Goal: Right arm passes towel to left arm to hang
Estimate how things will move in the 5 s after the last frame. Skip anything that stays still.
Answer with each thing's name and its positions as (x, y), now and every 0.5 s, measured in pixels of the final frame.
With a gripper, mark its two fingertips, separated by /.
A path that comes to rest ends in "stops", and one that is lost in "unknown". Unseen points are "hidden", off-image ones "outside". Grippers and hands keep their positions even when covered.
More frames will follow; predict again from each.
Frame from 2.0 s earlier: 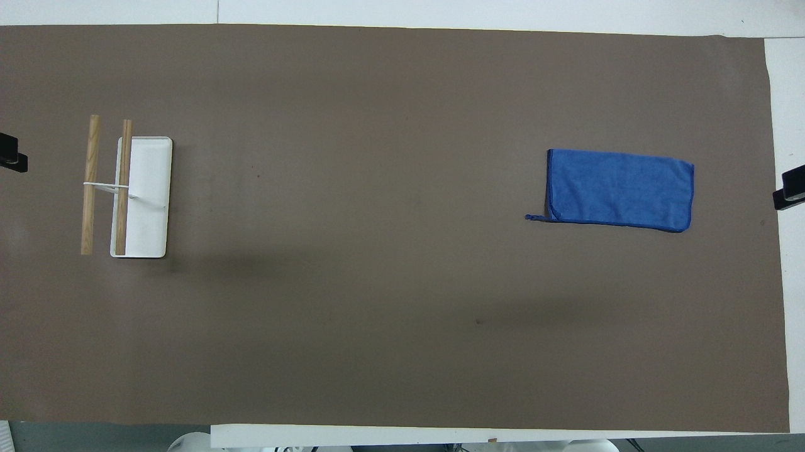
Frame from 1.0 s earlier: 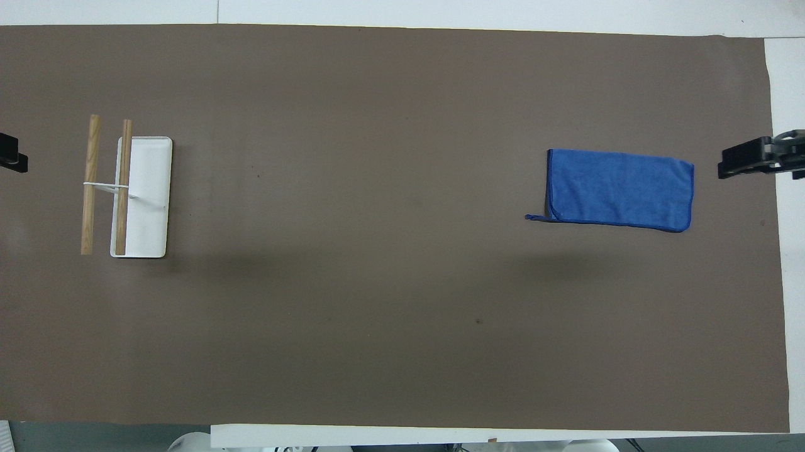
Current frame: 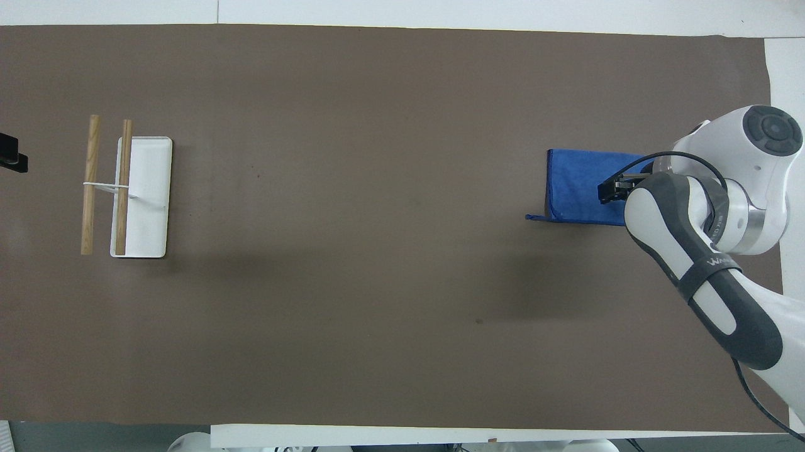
blue towel: (619, 190) (619, 190) (618, 190) (614, 191) (574, 178) (456, 193) (353, 212) (337, 214) (333, 217) stops
robot's left gripper: (19, 164)/outside (19, 164)/outside (25, 172)/outside (23, 187)/outside (15, 181)/outside (165, 151)/(112, 186) (270, 151)/(235, 193) (292, 176)/(258, 214) (300, 185)/(271, 219) (300, 185)/(275, 219) (300, 189)/(285, 224)
robot's right gripper: (642, 199)/(601, 198) (636, 207)/(597, 207) (635, 211)/(602, 212) (618, 211)/(615, 211) (583, 192)/(581, 192) (463, 180)/(461, 178) (355, 199)/(354, 197) (343, 204)/(342, 201) stops

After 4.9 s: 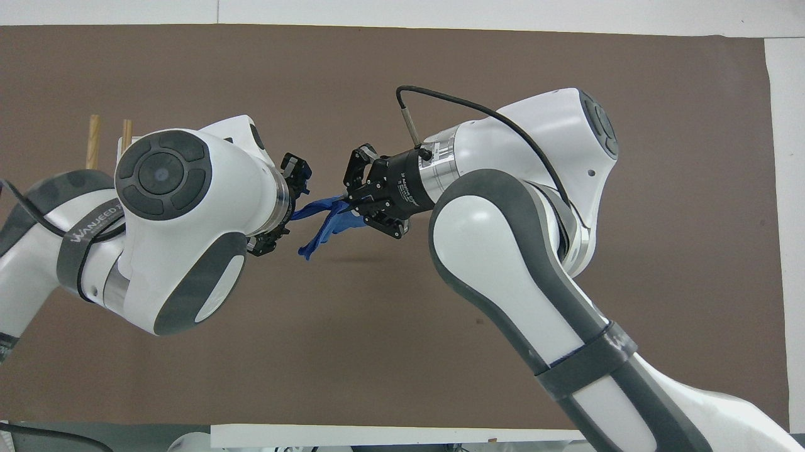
blue towel: (332, 217) (331, 217) (330, 216) (322, 222) (297, 217) (190, 185) (115, 170) (96, 165) (95, 164) (100, 165) (122, 167)
robot's left gripper: (301, 187)/(282, 225) (296, 198)/(294, 205) (295, 200)/(295, 202) (295, 200)/(295, 202) (260, 196)/(259, 197) (133, 159)/(132, 160) (25, 141)/(23, 143) outside outside (3, 141)/outside (14, 139)/outside
robot's right gripper: (340, 207)/(338, 204) (339, 208)/(337, 205) (339, 208)/(337, 205) (348, 222)/(330, 194) (423, 204)/(376, 174) (616, 166)/(555, 157) outside/(761, 178) outside/(744, 192) outside/(742, 192) outside/(738, 193) outside/(739, 200)

